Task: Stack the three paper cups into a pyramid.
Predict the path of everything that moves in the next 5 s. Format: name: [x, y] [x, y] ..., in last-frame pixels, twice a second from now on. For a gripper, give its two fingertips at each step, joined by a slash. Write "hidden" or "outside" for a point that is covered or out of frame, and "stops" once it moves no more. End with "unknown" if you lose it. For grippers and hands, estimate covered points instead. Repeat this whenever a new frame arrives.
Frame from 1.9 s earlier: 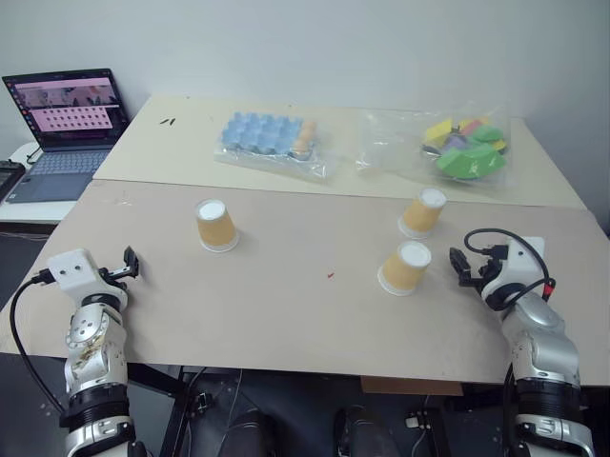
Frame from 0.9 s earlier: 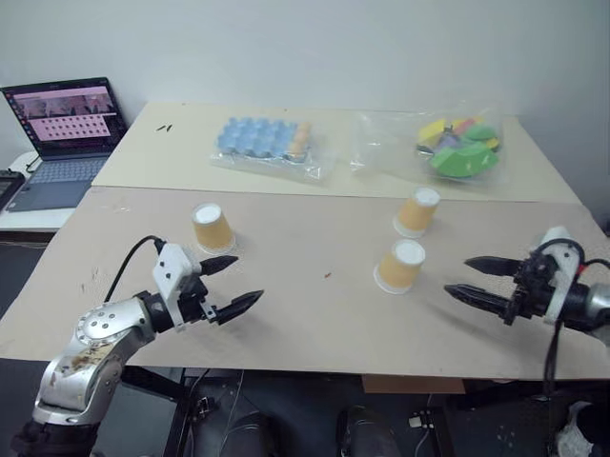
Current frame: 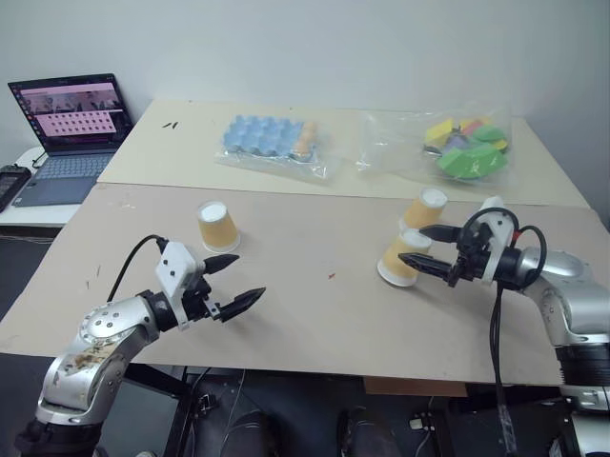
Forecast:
tan paper cup: [403, 257] [404, 268] [404, 268] [401, 268] [391, 256] [335, 254] [305, 259] stops
left gripper: [239, 256]/[266, 288] [236, 254]/[264, 285] [234, 253]/[262, 283] [230, 253]/[259, 281] [228, 252]/[257, 281] [227, 252]/[256, 280] [227, 254]/[257, 282] [230, 252]/[260, 280] [231, 249]/[260, 278] [226, 250]/[256, 276] [223, 251]/[252, 277]
right gripper: [397, 255]/[418, 230] [393, 261]/[411, 232] [417, 276]/[437, 252] [393, 263]/[412, 241] [375, 247]/[393, 225] [317, 251]/[328, 227] [314, 251]/[321, 219] [373, 256]/[392, 231] [405, 239]/[435, 229] [410, 205]/[444, 204] [405, 190]/[438, 189]

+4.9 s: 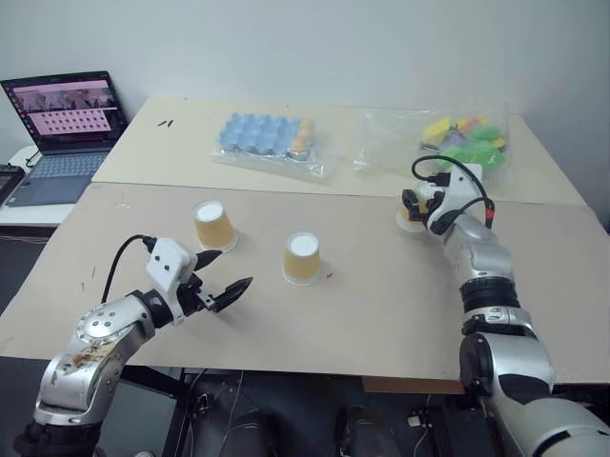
tan paper cup: [418, 207] [415, 208] [390, 219] [362, 254] [342, 261] stops
tan paper cup: [217, 227] [217, 227] [217, 227] [217, 227] [217, 227] [217, 227] [217, 227] [220, 226] [221, 226] [254, 178] [294, 194]
left gripper: [223, 250]/[253, 277] [221, 253]/[252, 279] [226, 258]/[255, 284] [223, 259]/[254, 285] [222, 260]/[252, 285] [220, 260]/[251, 284] [156, 229]/[199, 242] [192, 210]/[229, 224] [206, 203]/[240, 215] [242, 150]/[274, 167] [296, 164]/[315, 192]
right gripper: [405, 189]/[439, 189] [402, 191]/[432, 189] [375, 217]/[398, 199] [347, 258]/[362, 232] [327, 266]/[341, 239] [319, 267]/[331, 237] [334, 232]/[351, 202] [338, 243]/[358, 212] [343, 248]/[363, 217] [345, 249]/[366, 219] [350, 249]/[372, 221]

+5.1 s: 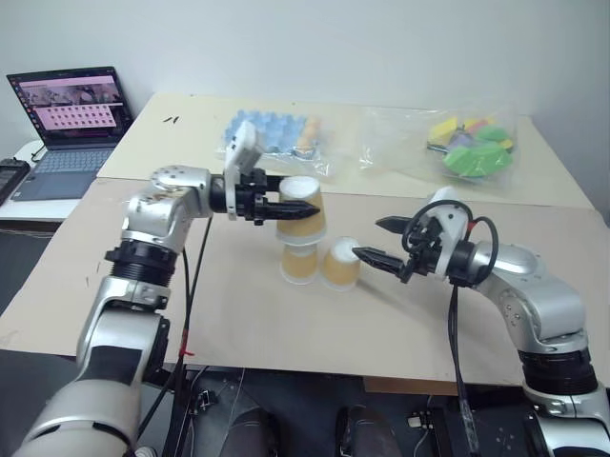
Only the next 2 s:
tan paper cup: [300, 210] [330, 216] [329, 226] stops
left gripper: [306, 180]/[321, 210] [336, 186]/[350, 220] [345, 191]/[352, 227] [310, 104]/[325, 129] [193, 78]/[228, 77]

